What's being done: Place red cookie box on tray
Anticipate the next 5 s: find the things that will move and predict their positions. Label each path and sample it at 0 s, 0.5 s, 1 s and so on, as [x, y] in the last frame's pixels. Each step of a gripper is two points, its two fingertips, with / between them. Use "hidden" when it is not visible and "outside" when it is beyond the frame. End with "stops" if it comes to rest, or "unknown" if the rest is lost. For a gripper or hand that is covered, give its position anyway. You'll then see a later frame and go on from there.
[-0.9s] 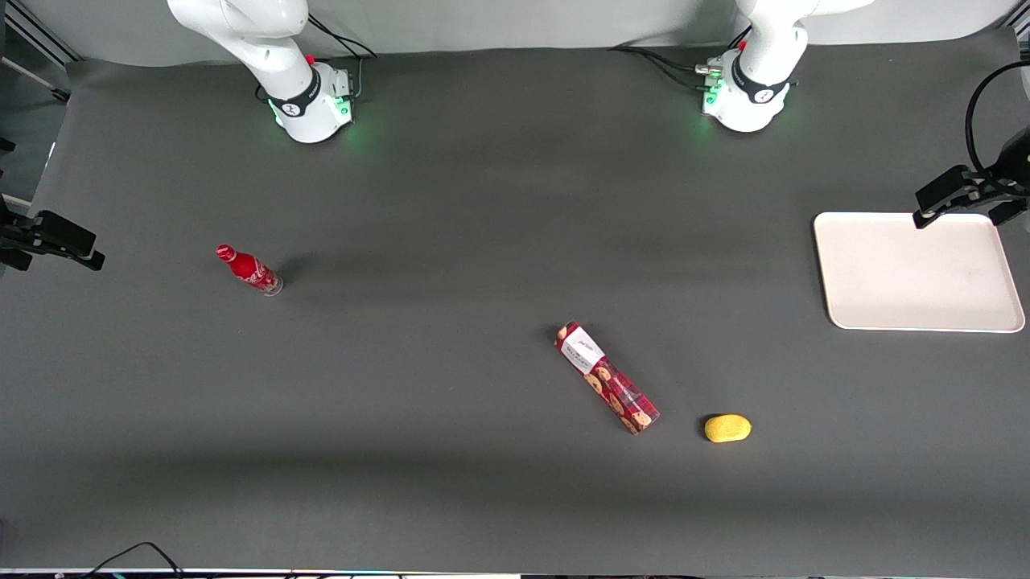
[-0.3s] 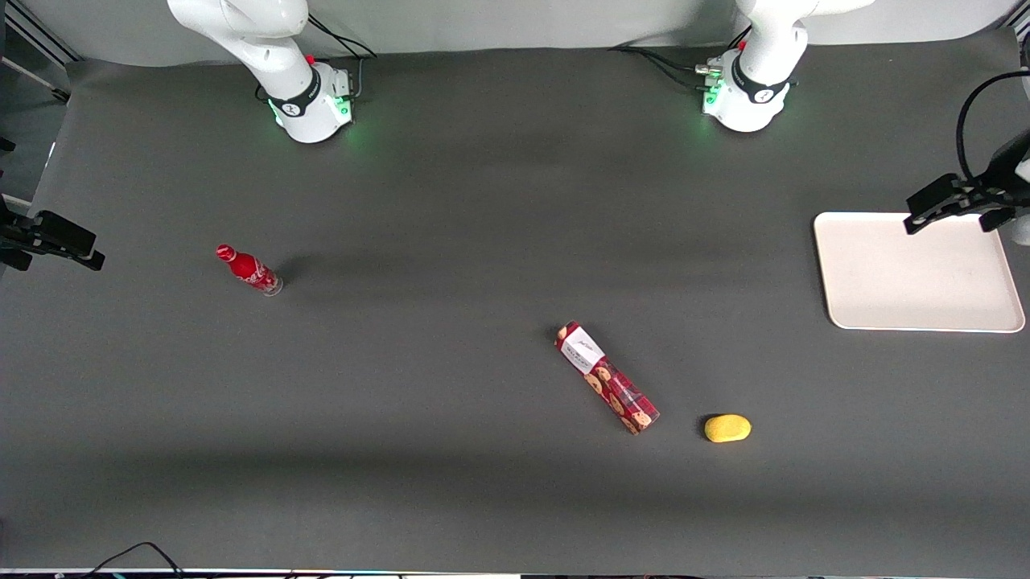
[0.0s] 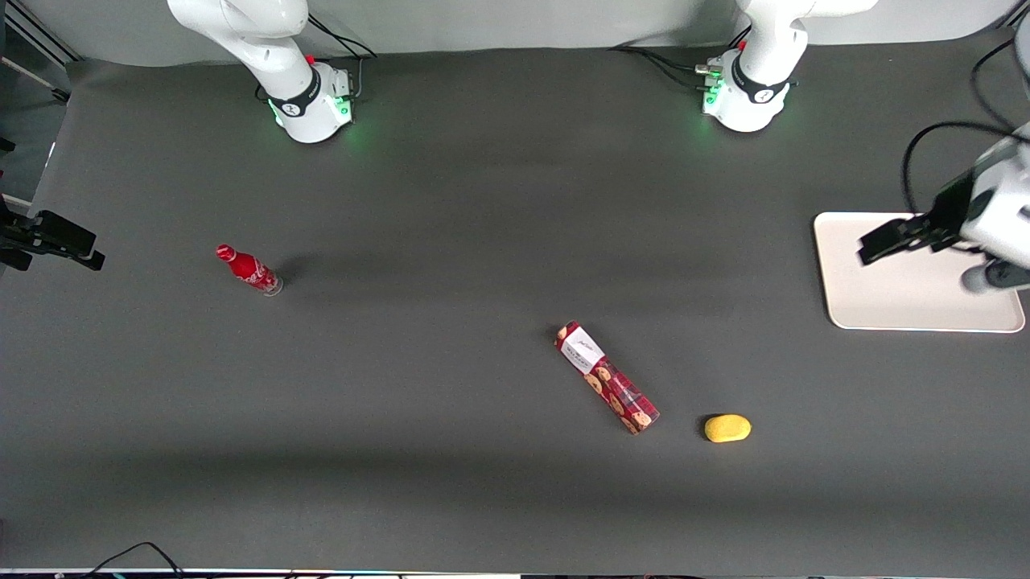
red cookie box: [607, 378] [607, 378] [607, 378] [607, 378] [607, 378] [604, 380] [604, 385] [659, 389] [790, 354] hidden hidden
gripper: [861, 260]/[924, 247] [734, 351]/[782, 319] [649, 396]/[685, 360] [604, 406]/[635, 373] [592, 403]/[621, 372] [600, 395]/[612, 383] [603, 392]/[608, 387] [655, 405]/[660, 401] [831, 340]/[838, 337] outside outside

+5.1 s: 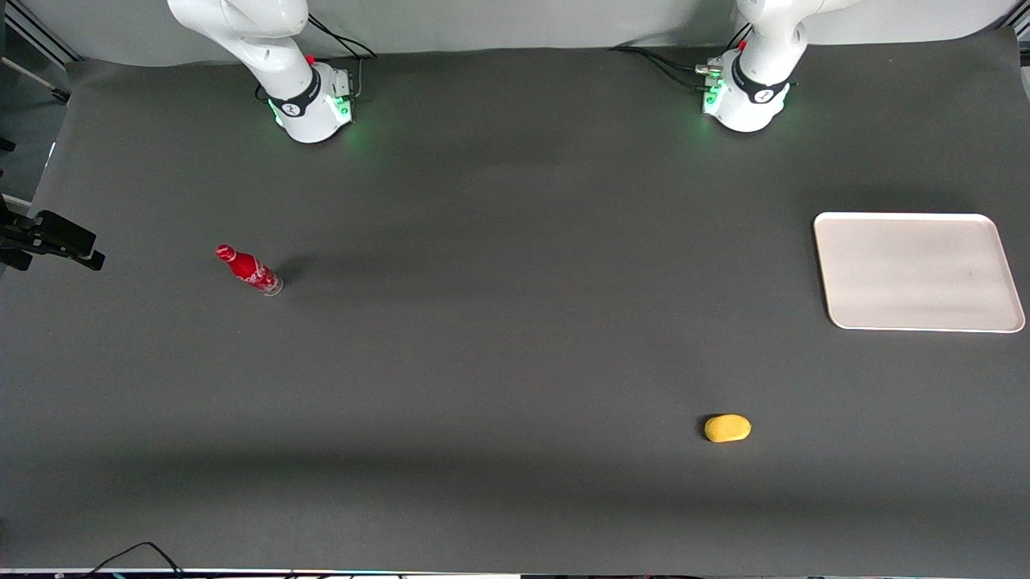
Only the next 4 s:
red cookie box: hidden [1028, 230] [1013, 248] [1001, 255] stops
gripper: outside outside [1012, 260]/[1018, 261] [997, 263]/[1002, 263] [996, 268]/[1003, 268] [999, 274]/outside outside [992, 256]/outside [876, 245]/[944, 240]

